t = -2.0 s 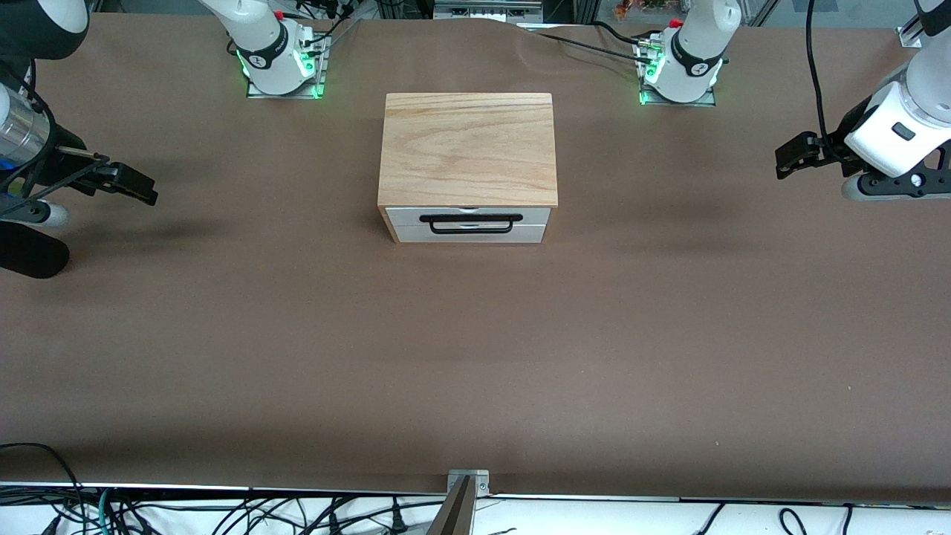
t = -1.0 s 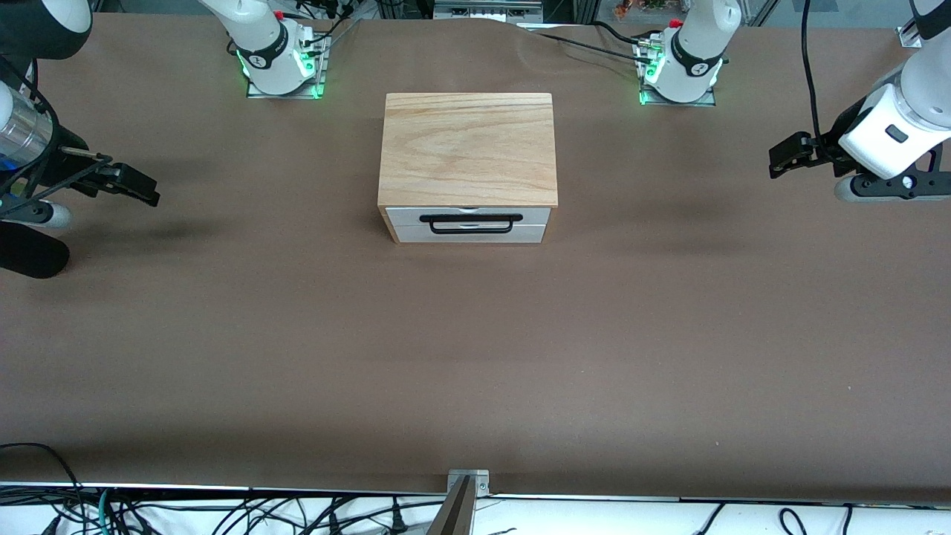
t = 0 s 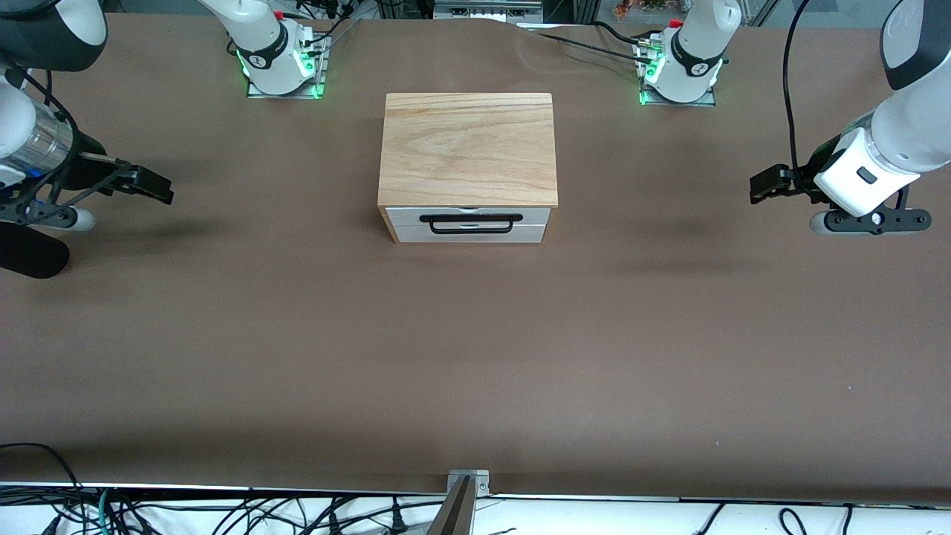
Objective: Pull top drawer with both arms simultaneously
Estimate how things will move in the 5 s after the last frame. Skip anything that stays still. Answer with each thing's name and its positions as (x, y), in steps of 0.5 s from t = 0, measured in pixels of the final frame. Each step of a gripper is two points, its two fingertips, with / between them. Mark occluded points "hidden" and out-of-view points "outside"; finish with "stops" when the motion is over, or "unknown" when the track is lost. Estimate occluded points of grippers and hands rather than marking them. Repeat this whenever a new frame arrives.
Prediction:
robot's left gripper: (754, 197)/(809, 197) (702, 218)/(746, 220) (607, 270)/(633, 274) (563, 253)/(574, 267) (533, 226)/(536, 246) (510, 214)/(511, 232) (508, 217)/(510, 230) (499, 223)/(500, 230) stops
robot's right gripper: (114, 191)/(168, 199) (163, 191)/(210, 192) (250, 203)/(279, 198) (333, 247)/(340, 236) (393, 255)/(393, 238) (426, 248)/(428, 232) (439, 233)/(439, 223) stops

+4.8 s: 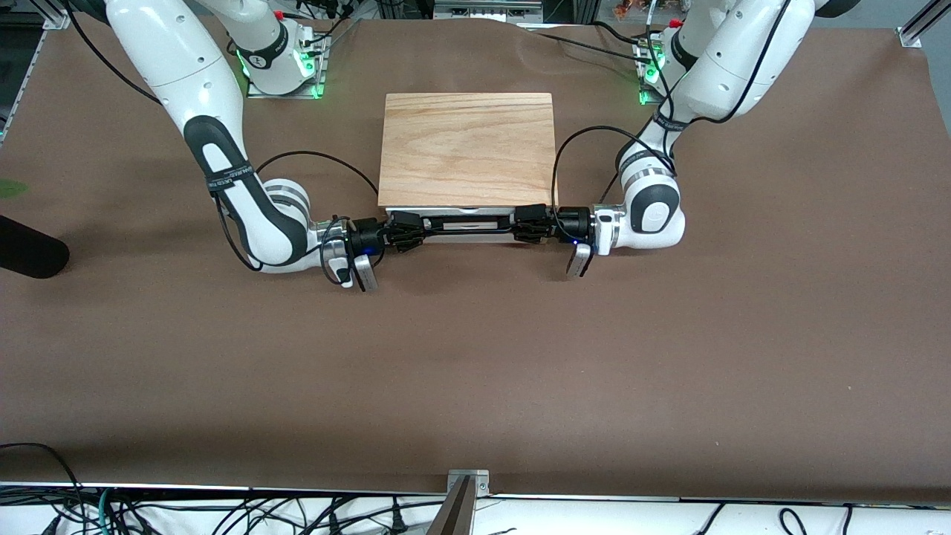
white-fronted wooden drawer with black handle: (468, 168) (468, 171) (469, 183) (470, 196) (471, 212) (471, 224) stops
robot's left gripper: (496, 224)/(496, 226) (496, 225)/(496, 227) (498, 239)/(497, 241) (499, 256)/(499, 258) (501, 272)/(500, 274) (502, 286)/(501, 287) (502, 286)/(502, 288) (510, 287)/(507, 293) (532, 303)/(531, 306) (545, 298)/(547, 303) (558, 303)/(560, 308)
robot's right gripper: (443, 227)/(443, 223) (443, 228)/(443, 224) (444, 242)/(444, 238) (445, 260)/(445, 256) (446, 275)/(446, 272) (446, 289)/(447, 286) stops

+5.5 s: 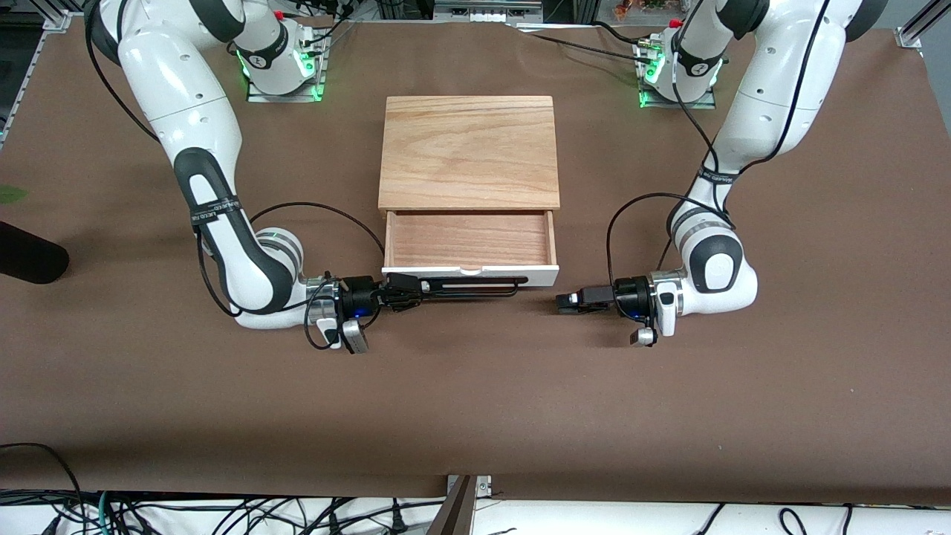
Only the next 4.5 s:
robot's left gripper: (556, 301)/(557, 307) (536, 294)/(537, 301) (538, 292)/(540, 299) (538, 289)/(540, 296) (535, 290)/(536, 296) (531, 285)/(532, 287) (562, 234)/(578, 243) (621, 170)/(660, 182) (723, 154)/(779, 160) (754, 159)/(812, 161)
robot's right gripper: (443, 289)/(443, 286) (443, 289)/(443, 286) (443, 289)/(443, 286) (431, 305)/(430, 294) (377, 308)/(388, 284) (255, 270)/(298, 251) (118, 230)/(175, 220) (90, 185)/(148, 182) stops

